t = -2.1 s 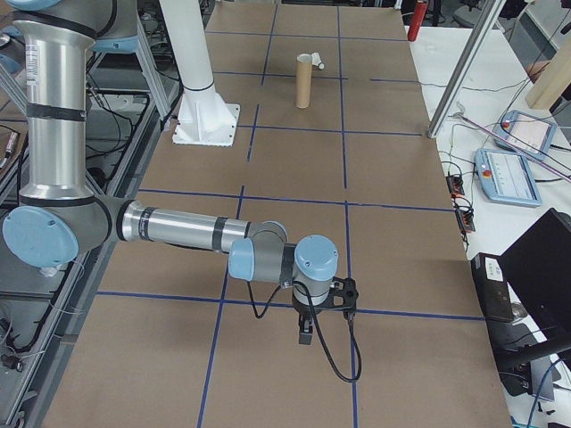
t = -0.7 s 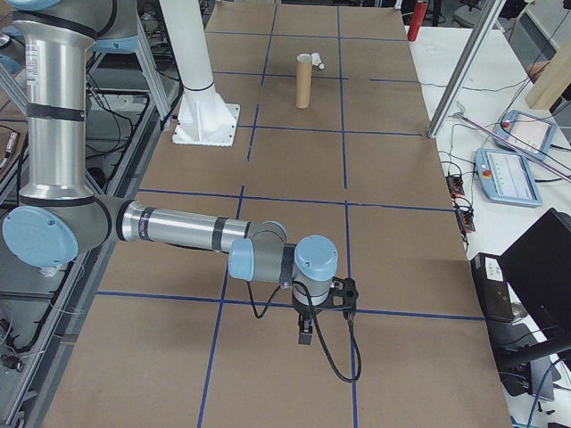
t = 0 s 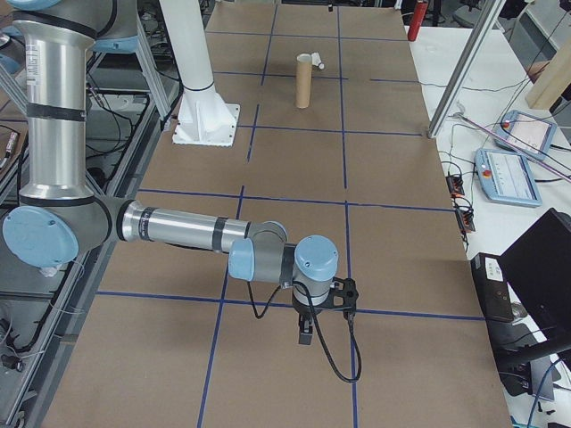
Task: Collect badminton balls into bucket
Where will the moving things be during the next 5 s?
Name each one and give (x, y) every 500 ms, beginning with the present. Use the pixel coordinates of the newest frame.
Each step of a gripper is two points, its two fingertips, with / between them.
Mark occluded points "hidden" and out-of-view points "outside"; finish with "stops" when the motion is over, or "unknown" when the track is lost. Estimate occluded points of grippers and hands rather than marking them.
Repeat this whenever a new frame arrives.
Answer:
white shuttlecock: (317, 61) (317, 61) (317, 61) (317, 61) (317, 61) (317, 61) (317, 59) (314, 57) (308, 54) (304, 50) (305, 43)
right gripper: (330, 12)/(332, 10) (325, 21)/(329, 19) (319, 31)/(325, 27) (313, 41)/(322, 36) (313, 52)/(324, 48) (312, 55)/(323, 52) (315, 55)/(321, 54) (313, 54)/(316, 53) (308, 51)/(311, 50) (304, 48)/(306, 46) (306, 42)/(308, 40)

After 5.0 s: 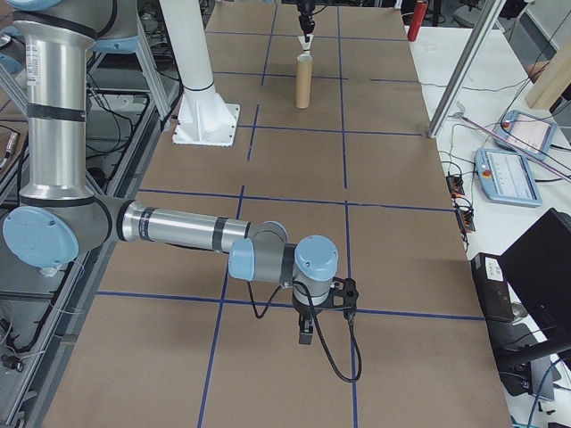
white shuttlecock: (305, 44) (306, 34) (307, 29) (307, 37) (307, 46) (306, 54) (304, 60) stops
right gripper: (306, 42)/(308, 40) (308, 32)/(309, 30) (309, 29)/(310, 26) (310, 38)/(310, 35) (310, 48)/(311, 43) (312, 54)/(312, 48) (318, 48)/(318, 41) (330, 31)/(330, 25) (341, 14)/(341, 10) outside outside

